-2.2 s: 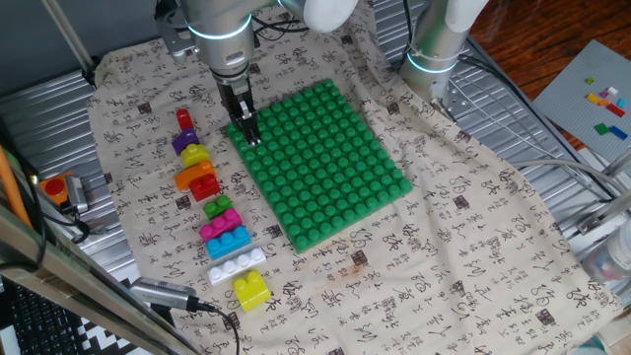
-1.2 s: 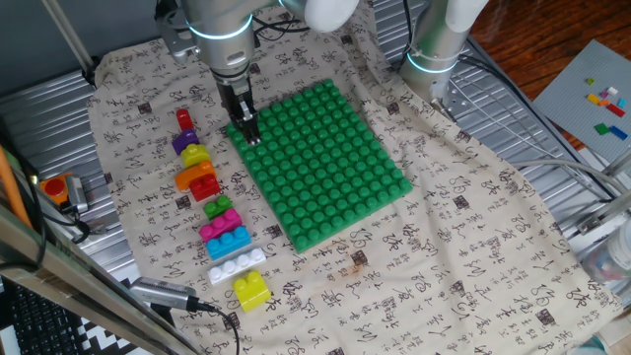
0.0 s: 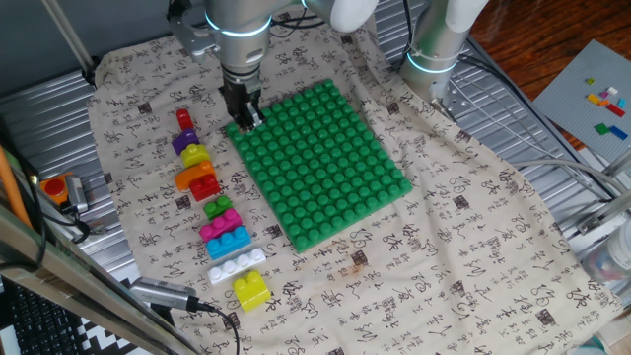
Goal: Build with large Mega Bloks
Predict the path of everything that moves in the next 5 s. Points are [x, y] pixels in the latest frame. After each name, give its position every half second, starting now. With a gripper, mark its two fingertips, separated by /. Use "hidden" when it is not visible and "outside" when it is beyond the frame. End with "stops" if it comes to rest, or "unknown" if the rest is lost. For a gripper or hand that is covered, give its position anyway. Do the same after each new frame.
gripper: [243, 130]/[243, 130] [243, 131]/[243, 131] [240, 129]/[240, 129] [213, 107]/[213, 107] [193, 97]/[193, 97] [190, 97]/[190, 97] [191, 97]/[191, 97] [190, 97]/[190, 97] [180, 101]/[177, 96] [176, 112]/[170, 101] [179, 116]/[174, 105]

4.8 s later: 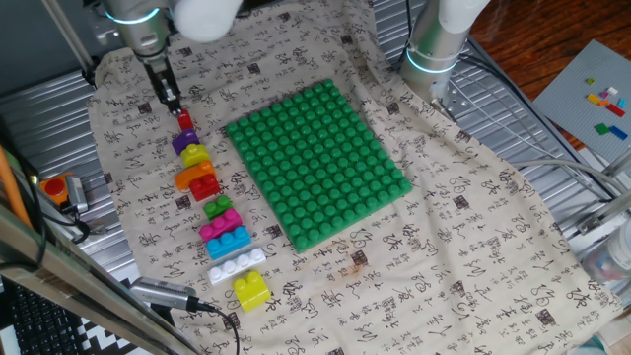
small red single-stud block: [184, 120] [184, 120] [184, 120] [184, 120] [184, 120] [184, 120] [183, 116] [182, 112] [181, 108] [197, 110] [212, 112]
gripper: [177, 114]/[172, 103] [179, 117]/[173, 107] [180, 118]/[175, 108] [179, 116]/[176, 110] [179, 116]/[176, 111] [181, 118]/[175, 109] [183, 120]/[178, 109] [181, 117]/[178, 111] [180, 105]/[176, 99] [201, 104]/[197, 97] [214, 108]/[210, 102]

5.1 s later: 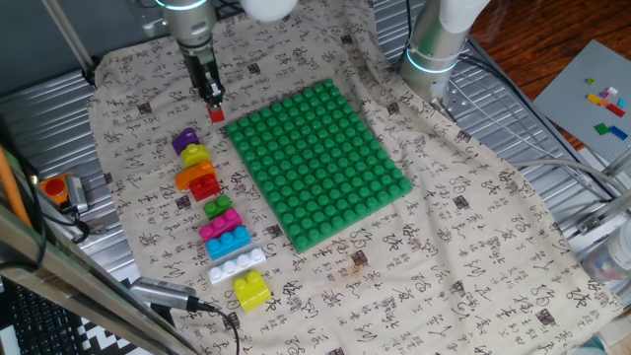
small red single-stud block: [215, 112] [212, 113] [209, 113] [211, 114] [222, 118] [226, 121] [231, 124] stops
gripper: [214, 108]/[210, 102] [207, 109]/[203, 103] [208, 108]/[203, 102] [207, 109]/[202, 103] [223, 115]/[218, 108] [228, 118]/[223, 111] [231, 120]/[226, 114] stops

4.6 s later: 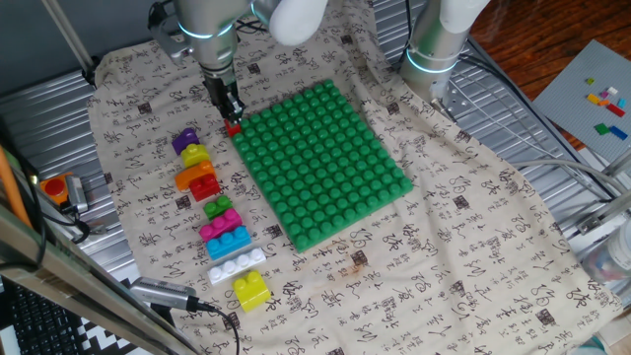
gripper: [232, 123]/[227, 118] [232, 123]/[227, 117] [233, 125]/[224, 115] [219, 115]/[209, 105] [197, 123]/[188, 113] [196, 127]/[188, 117] [196, 128]/[188, 117] [196, 128]/[189, 116] [194, 129]/[188, 117] [182, 137]/[176, 125] [186, 137]/[180, 125]

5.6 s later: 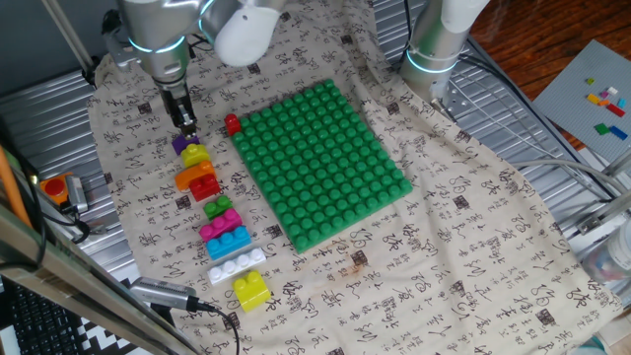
purple sloped block: [185, 142] [185, 142] [185, 142] [178, 137] [166, 130] [154, 123] [154, 125] [168, 126] [181, 128] stops
gripper: [189, 136]/[183, 125] [190, 138]/[183, 127] [190, 138]/[185, 129] [188, 135]/[185, 128] [177, 122]/[172, 115] [154, 115]/[150, 108] [154, 115]/[150, 109] [177, 117]/[173, 110] [186, 120]/[183, 113] stops

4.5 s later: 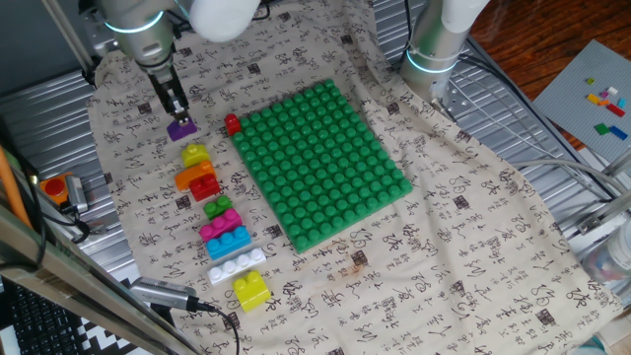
purple sloped block: [181, 128] [184, 128] [184, 128] [216, 129] [239, 131] [246, 134] [248, 138] [249, 140] stops
gripper: [184, 121]/[181, 114] [186, 120]/[181, 113] [186, 120]/[181, 114] [219, 120]/[215, 113] [247, 124]/[242, 118] [250, 127]/[245, 120] [252, 131]/[248, 125] [255, 133]/[250, 126] [255, 136]/[251, 129] stops

